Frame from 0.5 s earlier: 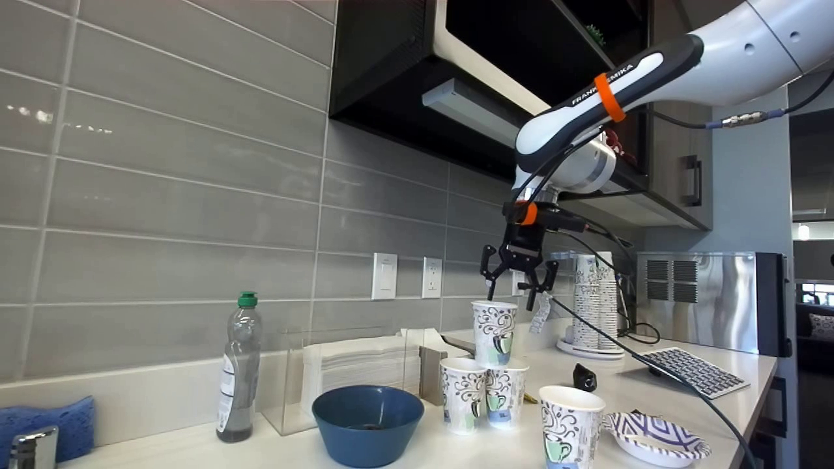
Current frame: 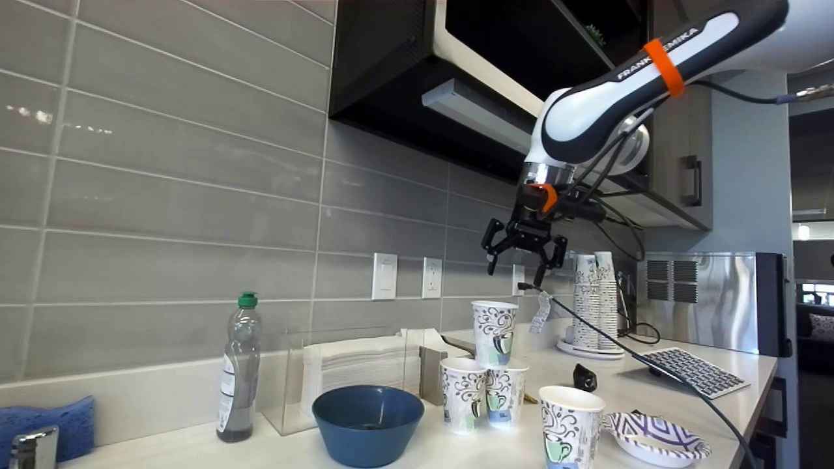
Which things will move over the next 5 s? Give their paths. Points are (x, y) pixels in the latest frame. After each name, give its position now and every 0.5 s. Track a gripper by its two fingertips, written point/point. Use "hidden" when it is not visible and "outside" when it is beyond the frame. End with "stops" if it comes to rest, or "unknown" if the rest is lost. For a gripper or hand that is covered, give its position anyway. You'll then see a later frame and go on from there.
patterned paper cup: (569, 431) (569, 431) (569, 431) (569, 431) (569, 431) (569, 431) (571, 427) (581, 395) (591, 363) (597, 332) (598, 302)
gripper: (536, 285)/(493, 275) (551, 296)/(507, 285) (552, 296)/(508, 285) (578, 328)/(533, 323) (610, 365)/(566, 361) (624, 400)/(582, 396) (616, 419)/(595, 416) (602, 403)/(601, 403) (614, 343)/(613, 343) (621, 332)/(620, 332) (624, 312)/(623, 312)

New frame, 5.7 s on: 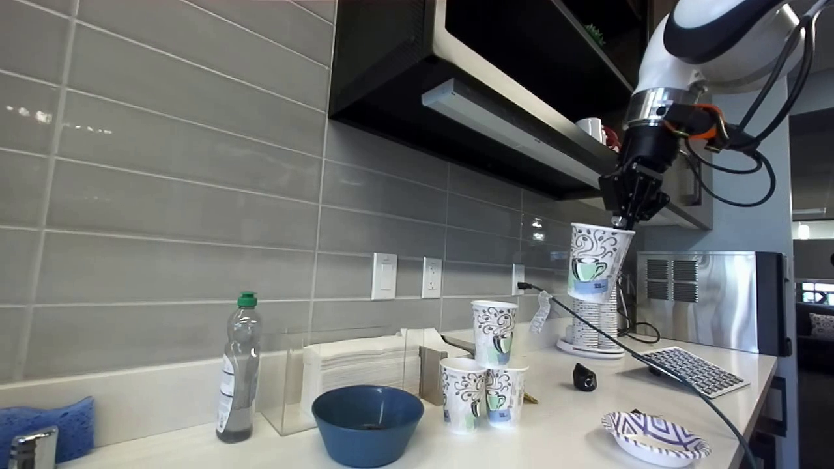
patterned paper cup: (598, 262) (563, 251) (528, 241) (514, 252) (509, 259) (504, 266) (500, 273) (499, 280) (497, 310) (496, 327) (496, 327)
gripper: (620, 243)/(619, 243) (590, 222)/(589, 222) (550, 225)/(549, 225) (535, 236)/(534, 236) (530, 244)/(529, 243) (525, 250)/(524, 249) (520, 256)/(520, 256) (520, 262)/(519, 261) (526, 264)/(516, 262) (534, 258)/(507, 250) (552, 229)/(520, 217)

